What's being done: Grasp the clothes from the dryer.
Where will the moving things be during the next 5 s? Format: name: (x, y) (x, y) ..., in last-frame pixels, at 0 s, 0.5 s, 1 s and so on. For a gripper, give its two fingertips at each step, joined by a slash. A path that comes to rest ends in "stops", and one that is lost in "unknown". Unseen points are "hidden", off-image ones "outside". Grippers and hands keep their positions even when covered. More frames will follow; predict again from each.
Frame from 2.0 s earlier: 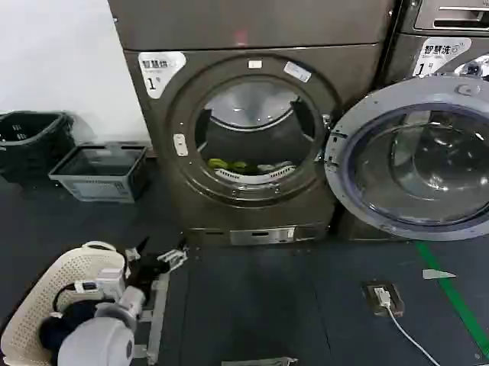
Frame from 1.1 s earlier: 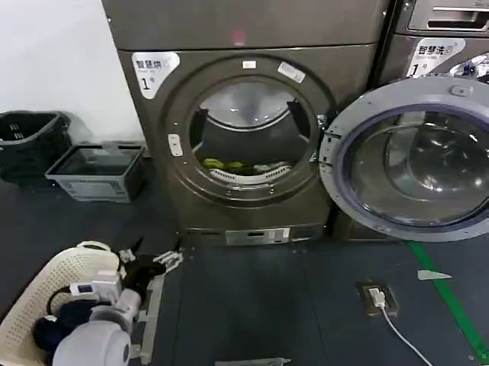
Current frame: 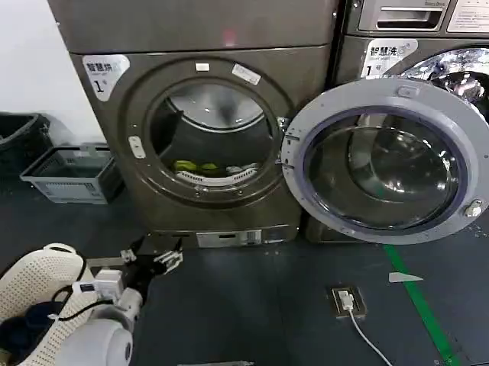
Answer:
yellow-green garment: (199, 169) (189, 170) (180, 170) (176, 173) (176, 179) (172, 185) (169, 195) (165, 205) (160, 218) (154, 232) (151, 243)

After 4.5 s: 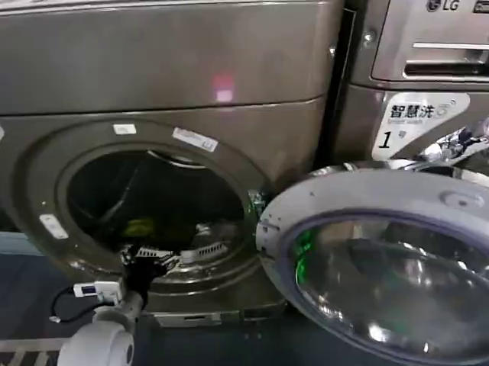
yellow-green garment: (154, 232) (151, 243) (147, 254) (144, 261) (144, 261) (144, 261) (144, 261) (144, 261) (144, 261) (146, 254) (162, 234)
robot's left gripper: (148, 251)/(178, 251) (146, 251)/(177, 252) (145, 238)/(174, 241) (155, 233)/(175, 251) (160, 230)/(159, 256) (161, 236)/(155, 261) (173, 244)/(168, 269) (181, 252)/(175, 277) (180, 269)/(180, 269) (180, 268)/(180, 268) (195, 214)/(195, 214)

